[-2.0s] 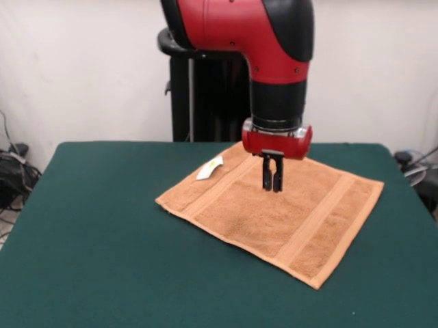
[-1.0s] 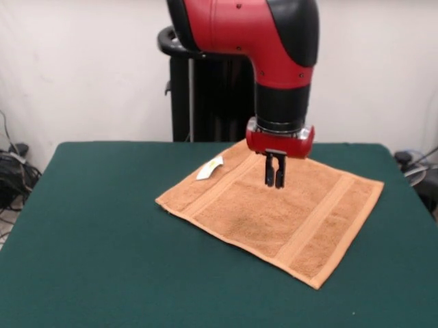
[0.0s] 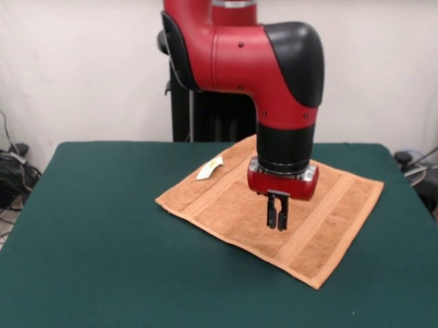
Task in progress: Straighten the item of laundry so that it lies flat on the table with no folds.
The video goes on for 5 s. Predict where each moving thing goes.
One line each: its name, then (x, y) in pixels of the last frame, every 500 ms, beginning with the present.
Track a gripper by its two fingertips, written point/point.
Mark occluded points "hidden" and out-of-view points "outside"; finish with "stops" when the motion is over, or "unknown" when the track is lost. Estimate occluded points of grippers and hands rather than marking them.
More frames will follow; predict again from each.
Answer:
orange towel: (277, 206) (277, 206) (278, 207) (278, 208) (278, 209) (279, 210) (279, 210) (279, 211) (279, 211) (279, 211) (282, 227)
gripper: (279, 227)/(279, 227) (278, 245)/(278, 245) (278, 255)/(278, 255) (278, 256)/(278, 256) (278, 259)/(278, 259) (279, 260)/(279, 260) (279, 262)/(279, 262) (280, 263)/(280, 263) stops

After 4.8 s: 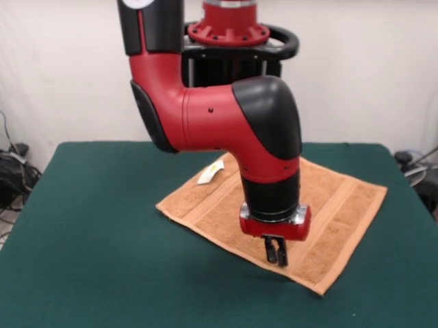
orange towel: (279, 212) (287, 263) (289, 273) stops
gripper: (281, 264)/(281, 264) (295, 324)/(295, 324) outside outside outside outside (345, 301)/(345, 301) (315, 257)/(315, 257) (297, 227)/(297, 227) (273, 214)/(273, 214) (263, 198)/(263, 198)

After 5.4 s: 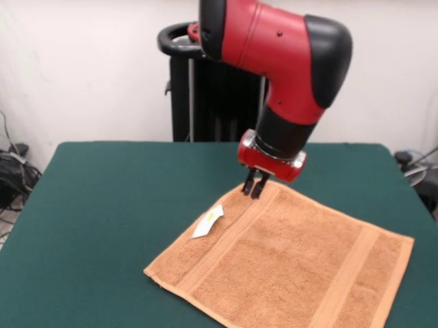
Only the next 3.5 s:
gripper: (251, 194)/(251, 194) (234, 198)/(234, 198) (239, 197)/(239, 197) (254, 188)/(254, 188) (265, 185)/(265, 185) (265, 186)/(265, 186) (265, 185)/(265, 185) (269, 186)/(269, 186)

